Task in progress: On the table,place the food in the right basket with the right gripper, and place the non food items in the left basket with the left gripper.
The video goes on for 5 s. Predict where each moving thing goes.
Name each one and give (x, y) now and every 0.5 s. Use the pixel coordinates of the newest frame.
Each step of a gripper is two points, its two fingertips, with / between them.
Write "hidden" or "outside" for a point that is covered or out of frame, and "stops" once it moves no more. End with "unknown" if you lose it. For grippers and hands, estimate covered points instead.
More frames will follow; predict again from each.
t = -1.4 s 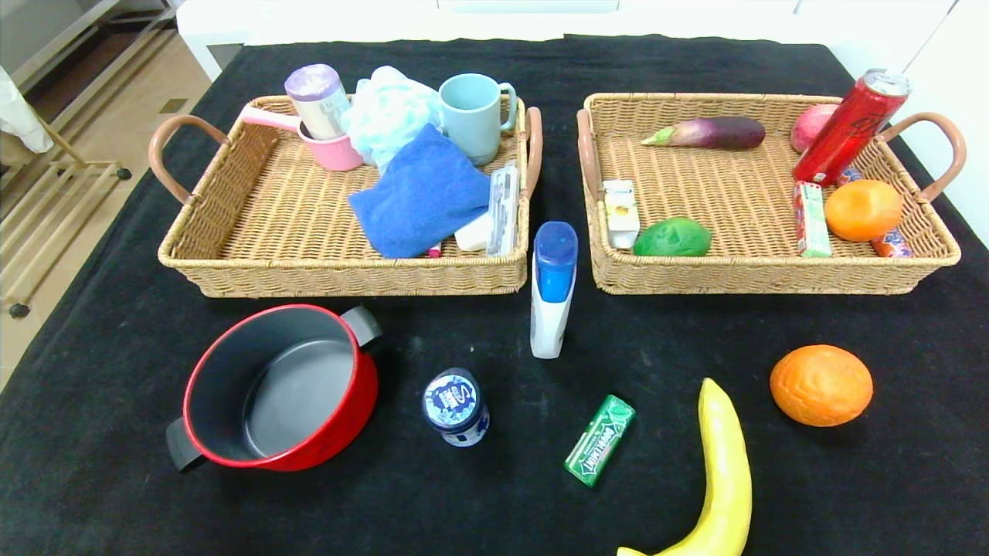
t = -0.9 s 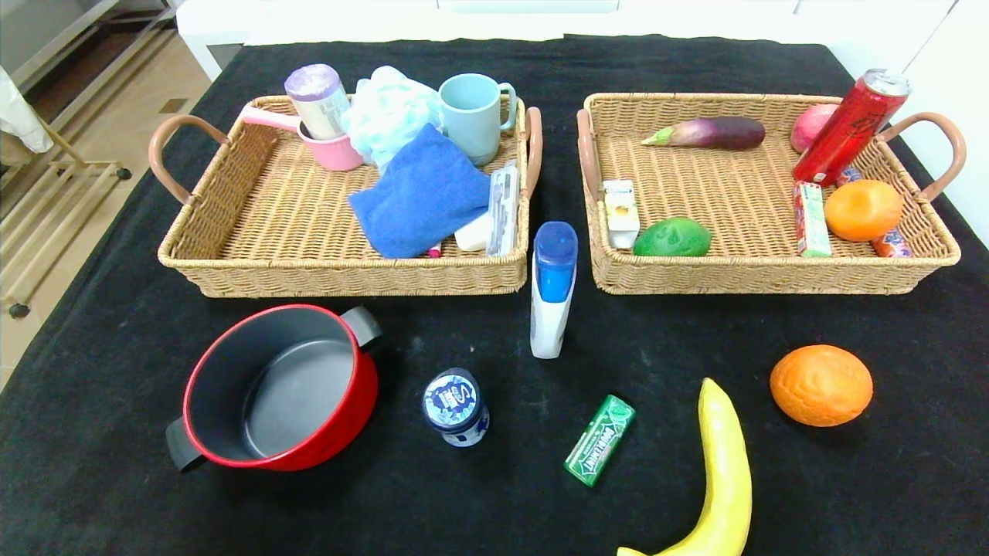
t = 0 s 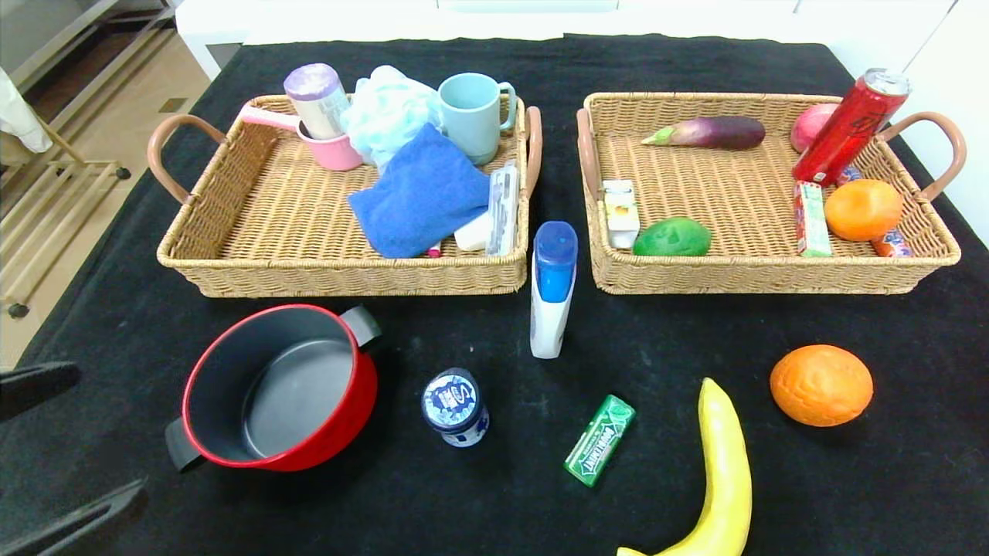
left gripper: (79, 371)/(145, 485) (138, 353)/(208, 457) (198, 335)/(271, 430) (245, 321)/(321, 408) (236, 318)/(310, 408) (233, 319)/(305, 412) (223, 316)/(298, 410) (213, 313)/(290, 408) (209, 313)/(285, 410) stops
right gripper: outside outside outside (896, 334)/(823, 371) (942, 355)/(848, 373) (914, 341)/(810, 359) (898, 352)/(791, 364) (883, 364)/(773, 370) (876, 368)/(768, 372) (875, 369)/(770, 372) (886, 356)/(777, 359)

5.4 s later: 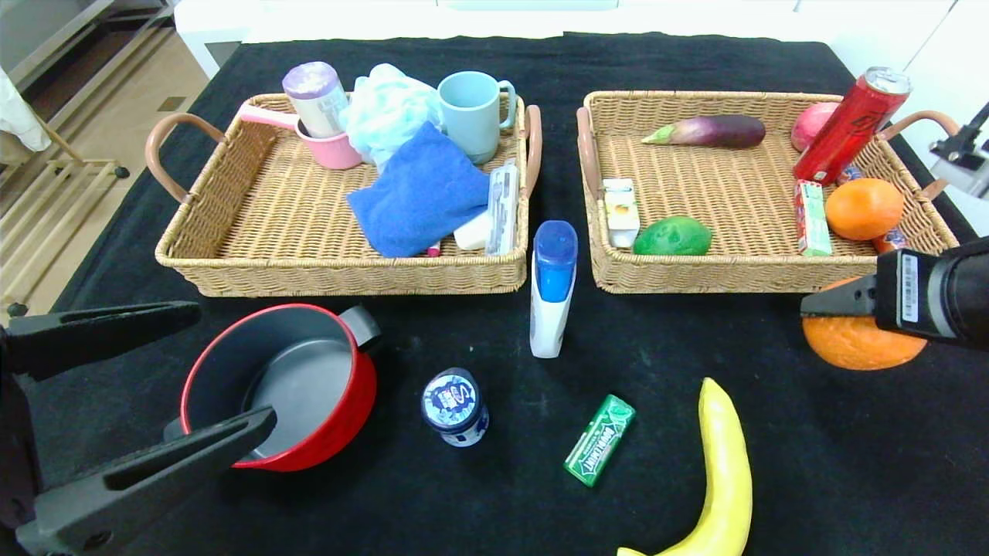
orange: (864, 323) (848, 224) (800, 172) (774, 179) (768, 184) stops
left gripper: (201, 310)/(275, 414) (187, 301)/(262, 406) (176, 298)/(252, 405) (171, 297)/(247, 405) (170, 297)/(246, 405) (170, 297)/(246, 405) (171, 297)/(247, 406) (169, 297)/(245, 406) (156, 293)/(230, 407) (135, 291)/(208, 411) (133, 292)/(205, 414)
right gripper: (918, 303)/(802, 306) (899, 209)/(790, 208) (843, 165)/(755, 158) (814, 178)/(734, 169) (823, 184)/(736, 177) (839, 187)/(742, 183) (847, 243)/(739, 245) (844, 343)/(728, 349) (825, 409)/(707, 413) (805, 432)/(690, 434) (793, 450)/(680, 452)

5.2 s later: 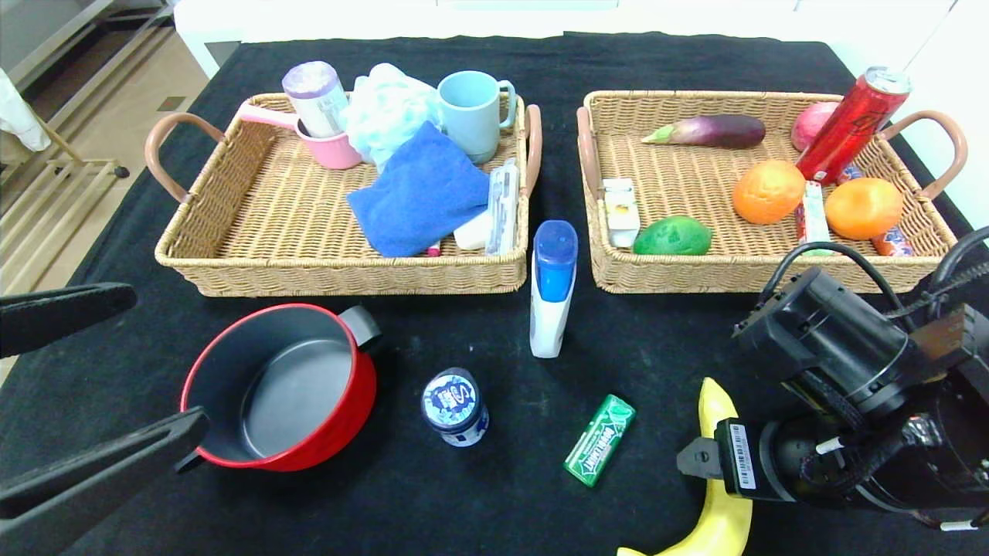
yellow banana: (720, 488) (720, 488) (726, 489) (728, 490) (728, 490) (745, 464) (773, 358) (768, 248) (742, 188) (726, 165) (712, 168)
right gripper: (788, 457)/(677, 459) (779, 464)/(671, 466) (760, 470)/(697, 471) (754, 472)/(704, 473) (754, 472)/(703, 474) (777, 432)/(722, 434) (810, 328)/(751, 328) (806, 232)/(751, 227) (781, 180)/(736, 170) (761, 162)/(722, 149) (760, 162)/(712, 147)

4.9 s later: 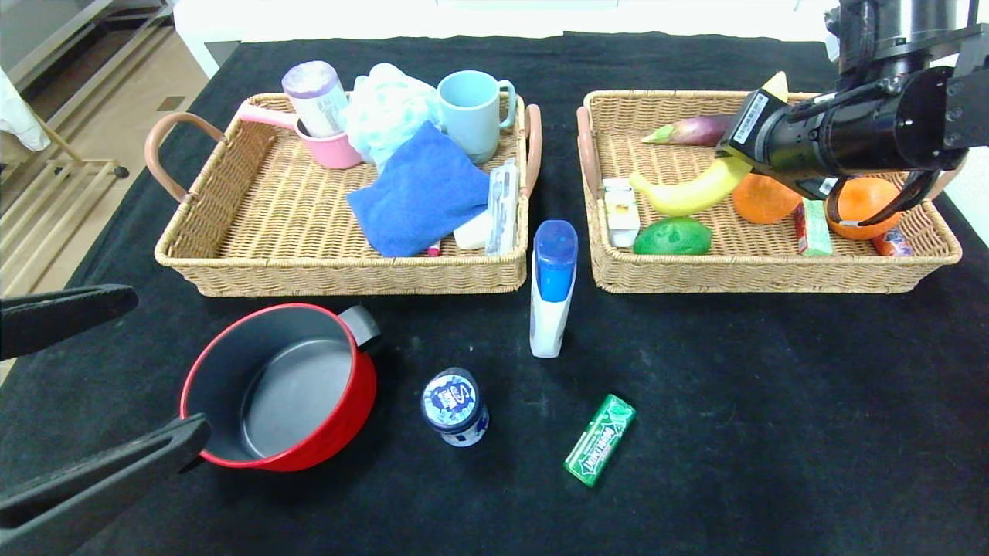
yellow banana: (719, 164) (695, 182) (688, 185) stops
left gripper: (136, 295)/(209, 423) (137, 296)/(210, 423) (138, 298)/(210, 425) (148, 303)/(220, 428) (151, 305)/(225, 432) stops
right gripper: (754, 161)/(715, 148) (775, 164)/(703, 144) (785, 213)/(692, 201) (765, 295)/(664, 282) (725, 343)/(620, 326) (697, 373)/(596, 357) (682, 394)/(585, 378) (677, 406)/(584, 390) (672, 418)/(582, 402) (665, 428)/(583, 412) (654, 430)/(595, 418)

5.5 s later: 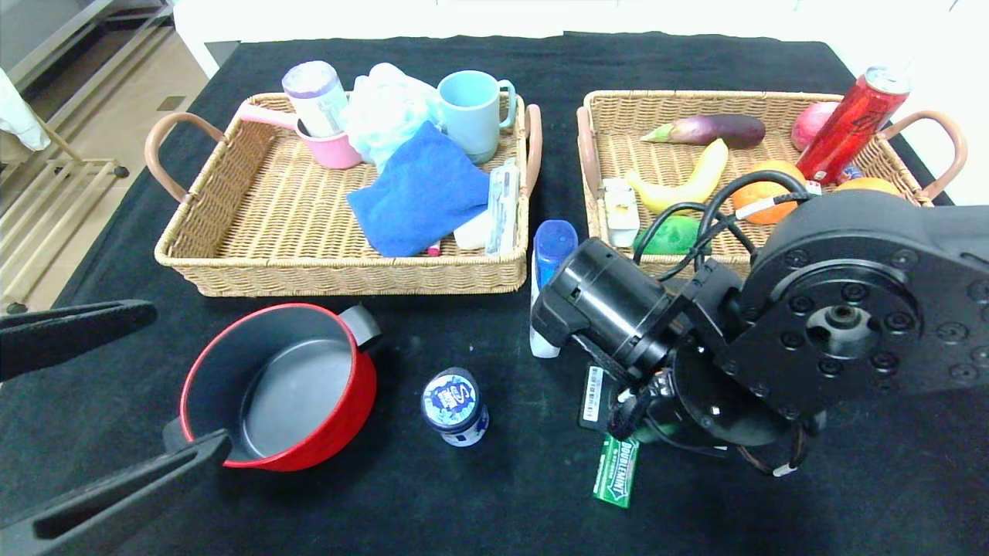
green gum pack: (618, 460) (645, 373) (673, 285) (695, 201) (691, 179) (685, 167) (671, 190) (656, 212) stops
right gripper: (643, 431)/(606, 423) (672, 343)/(635, 335) (701, 256)/(665, 247) (726, 175)/(690, 166) (718, 158)/(685, 149) (711, 146)/(678, 136) (714, 152)/(668, 138) (721, 156)/(655, 136) (726, 154)/(649, 131) (728, 178)/(637, 169) (720, 252)/(646, 278)

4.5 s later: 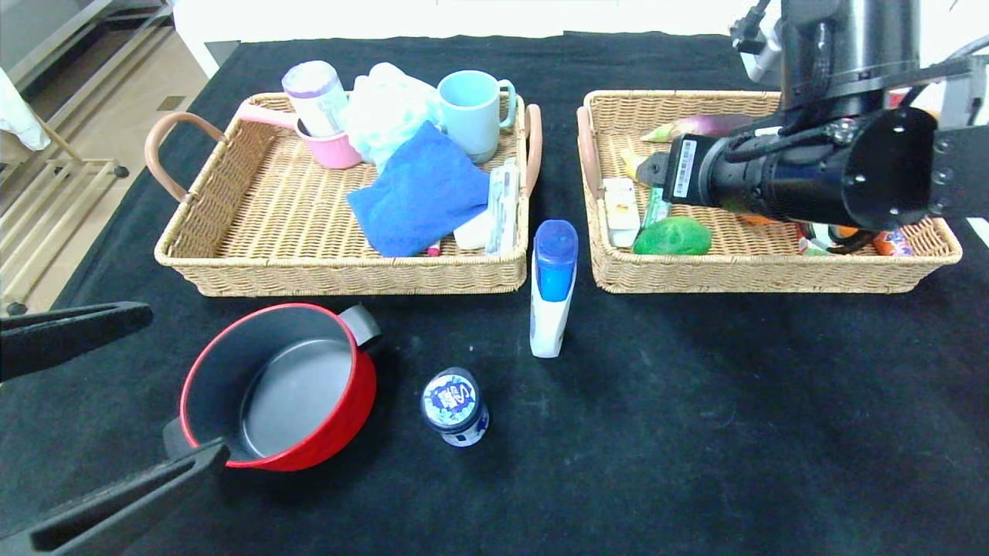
red pot with grey handles: (278, 388) (278, 388) (278, 388) (278, 388) (278, 388) (278, 388) (278, 388) (278, 388) (296, 394) (304, 399) (302, 401)
left gripper: (151, 312)/(226, 445) (159, 318)/(233, 451) (158, 317)/(236, 444) (158, 318)/(241, 440) (147, 317)/(236, 422) (126, 328)/(231, 396) (168, 330)/(271, 370) (194, 351)/(297, 374) (218, 366)/(267, 374) (230, 372)/(248, 375) (228, 373)/(245, 376)
right gripper: (728, 179)/(637, 171) (721, 254)/(648, 283) (730, 289)/(680, 356) (722, 315)/(677, 399) (729, 323)/(686, 400) (754, 307)/(708, 379) (765, 299)/(722, 369) stops

